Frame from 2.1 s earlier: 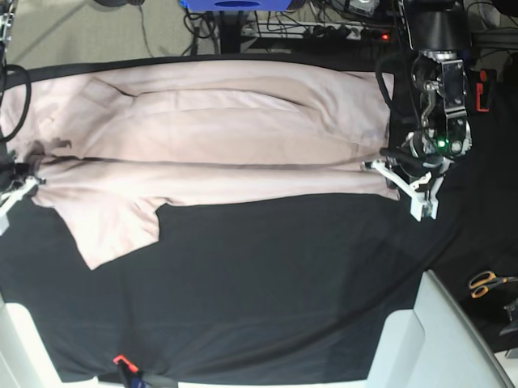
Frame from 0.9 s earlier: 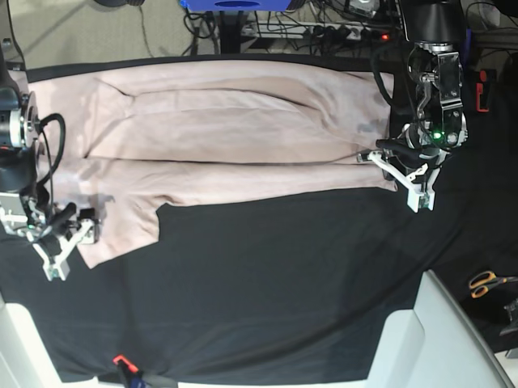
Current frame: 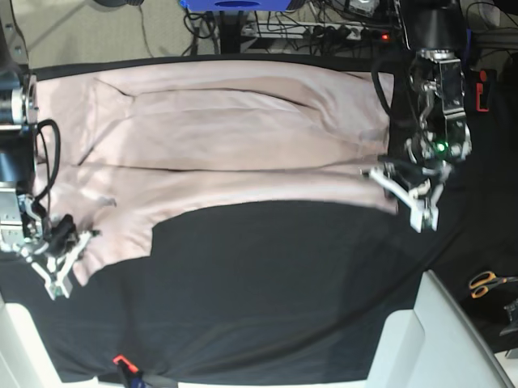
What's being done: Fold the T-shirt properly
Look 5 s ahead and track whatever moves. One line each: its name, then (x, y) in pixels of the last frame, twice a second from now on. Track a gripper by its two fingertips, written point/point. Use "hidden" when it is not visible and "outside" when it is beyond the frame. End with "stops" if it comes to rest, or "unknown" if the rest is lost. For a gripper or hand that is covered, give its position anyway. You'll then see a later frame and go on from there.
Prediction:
pale pink T-shirt: (195, 144) (195, 161) (195, 158) (195, 158) (197, 154) (198, 150) (198, 143) (194, 133) (193, 131) stops
robot's left gripper: (390, 194)/(389, 194) (393, 219)/(392, 219) (395, 224)/(394, 224) (387, 226)/(386, 226) (381, 229)/(380, 229) (368, 226)/(367, 226) (351, 176)/(350, 176) (368, 172)/(367, 172) (363, 152)/(362, 152) (370, 152)/(369, 152) (368, 148)/(367, 148)
robot's right gripper: (81, 258)/(80, 258) (69, 290)/(68, 290) (71, 270)/(70, 271) (69, 288)/(68, 288) (57, 272)/(56, 272) (59, 250)/(58, 250) (62, 210)/(61, 210) (48, 168)/(47, 168) (60, 157)/(59, 157) (72, 134)/(71, 134) (78, 126)/(77, 126)

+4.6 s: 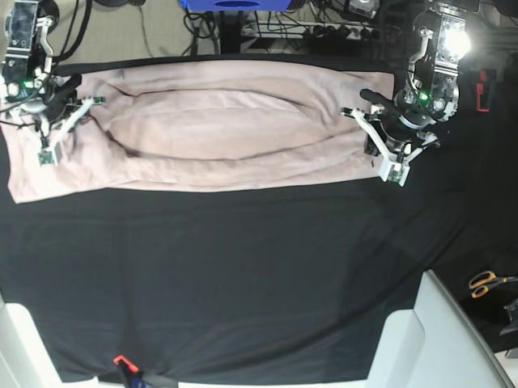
robot's left gripper: (369, 152)/(368, 152) (366, 149)/(365, 148) (366, 146)/(365, 146) (367, 140)/(366, 140) (370, 138)/(369, 138) (375, 138)/(374, 137) (437, 171)/(393, 161) (451, 161)/(414, 152) (427, 130)/(399, 134) (392, 133)/(364, 136) (369, 128)/(368, 128)
robot's right gripper: (73, 133)/(72, 133) (83, 123)/(82, 123) (82, 123)/(80, 123) (81, 123)/(81, 123) (82, 122)/(81, 122) (76, 111)/(62, 111) (25, 124)/outside (11, 117)/outside (31, 113)/(4, 106) (40, 102)/(14, 95) (40, 101)/(14, 94)

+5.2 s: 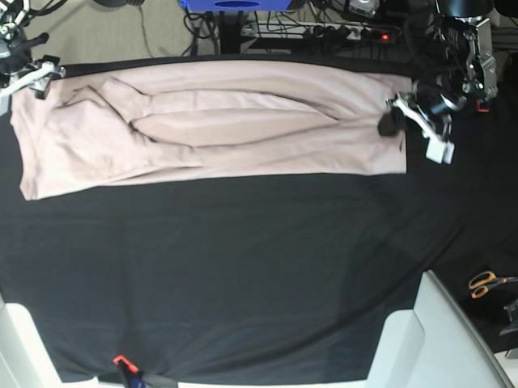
pale pink T-shirt: (203, 124) (211, 129) (191, 129) (170, 130) (154, 130) stops
robot's left gripper: (384, 135)/(382, 135) (392, 143)/(390, 142) (258, 133)/(256, 130) (213, 140)/(210, 138) (188, 146)/(186, 144) (163, 149)/(141, 124) (187, 183)/(187, 182) (244, 162)/(244, 162) (233, 133)/(233, 133) (195, 118)/(195, 118) (150, 90)/(150, 90)

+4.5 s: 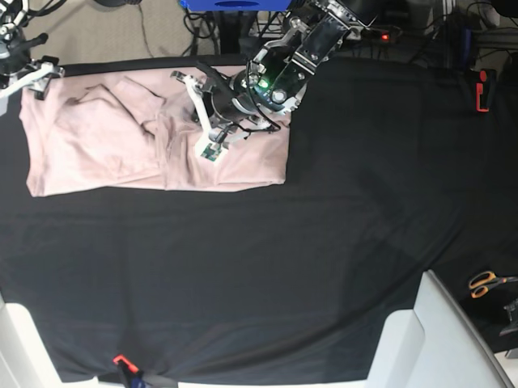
robot's left gripper: (195, 118)/(195, 118) (150, 90)/(150, 90) (188, 130)/(188, 130) (189, 74)/(189, 74) (203, 146)/(203, 146) (178, 161)/(178, 161) (202, 202)/(202, 201) (414, 106)/(414, 106) (416, 88)/(416, 88) (415, 90)/(415, 90) (399, 90)/(399, 90)
robot's right gripper: (39, 102)/(14, 95) (41, 102)/(15, 95) (39, 102)/(14, 95) (38, 107)/(13, 100) (39, 106)/(13, 99) (39, 110)/(13, 102) (41, 119)/(15, 116) outside (22, 144)/(8, 122) (63, 147)/(44, 131) (81, 117)/(76, 115)

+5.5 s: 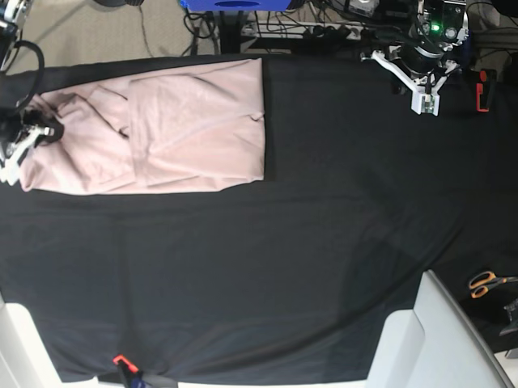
pale pink T-shirt: (149, 132) (161, 132) (171, 131) (179, 131) (186, 130) (188, 130) (189, 130) stops
robot's left gripper: (397, 92)/(397, 92) (398, 93)/(398, 93) (398, 99)/(398, 99) (399, 103)/(398, 103) (398, 103)/(398, 103) (402, 110)/(402, 110) (419, 117)/(419, 117) (424, 111)/(424, 111) stops
robot's right gripper: (59, 139)/(56, 139) (77, 149)/(73, 151) (147, 154)/(143, 156) (173, 136)/(169, 139) (190, 139)/(186, 143) (237, 119)/(223, 137) (257, 146)/(240, 175) (136, 168)/(135, 169) (160, 140)/(159, 140) (213, 167)/(213, 168) (181, 125)/(180, 126)

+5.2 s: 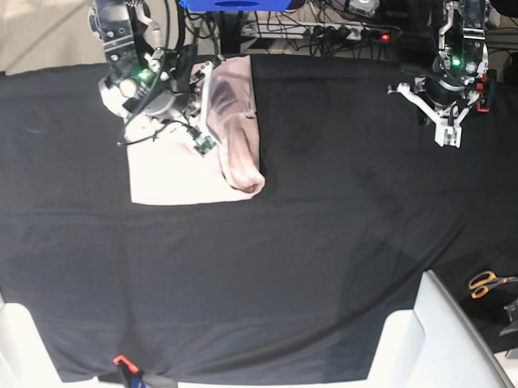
pale pink T-shirt: (191, 133) (191, 133) (191, 133) (192, 133) (190, 135) (190, 138) (227, 135) (245, 145) (226, 152) (208, 155) (206, 155)
robot's left gripper: (423, 121)/(423, 121) (422, 120)/(422, 120) (352, 147)/(329, 142) (292, 139)/(262, 133) (242, 139)/(220, 132) (229, 146)/(226, 145) (274, 140)/(271, 138) (283, 167)/(281, 163) (236, 194)/(237, 190) (210, 181)/(211, 177) (200, 192)/(201, 188)
robot's right gripper: (200, 113)/(199, 114) (214, 69)/(214, 69) (155, 104)/(154, 105) (138, 99)/(137, 99) (135, 95)/(135, 95) stops

